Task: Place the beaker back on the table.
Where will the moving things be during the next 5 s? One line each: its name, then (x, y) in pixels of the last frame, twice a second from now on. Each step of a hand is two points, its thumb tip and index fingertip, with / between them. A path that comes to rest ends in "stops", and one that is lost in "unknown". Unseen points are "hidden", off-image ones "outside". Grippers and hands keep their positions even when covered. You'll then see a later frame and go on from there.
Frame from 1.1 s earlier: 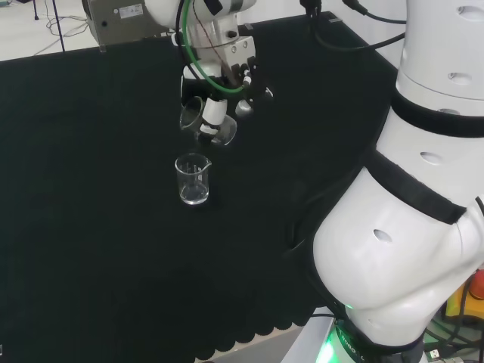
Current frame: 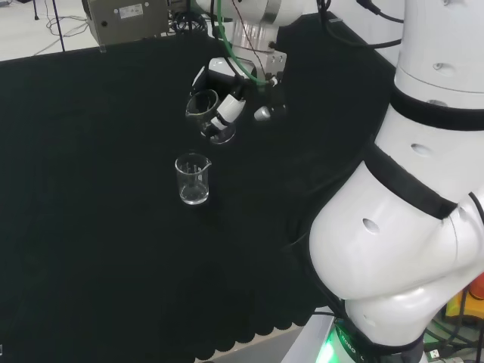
clear glass beaker: (213, 117) (218, 116) (220, 116) (220, 118) (221, 121) (223, 125) (225, 128) (229, 130) (230, 130) (231, 131) (235, 128)
five-fingered robot hand: (206, 133)/(197, 106) (210, 130)/(203, 104) (214, 129)/(208, 104) (214, 129)/(210, 105) (214, 131)/(211, 108) (215, 134)/(213, 112) (217, 137)/(215, 115) (222, 139)/(220, 117) (222, 139)/(222, 118) (223, 141)/(222, 119) (228, 140)/(223, 115)

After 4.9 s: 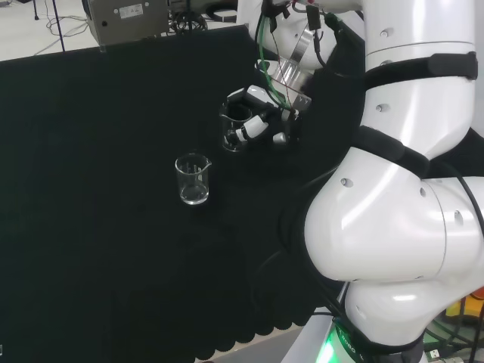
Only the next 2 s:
five-fingered robot hand: (228, 140)/(225, 115) (225, 138)/(215, 113) (219, 135)/(210, 105) (222, 118)/(212, 83) (224, 104)/(215, 68)

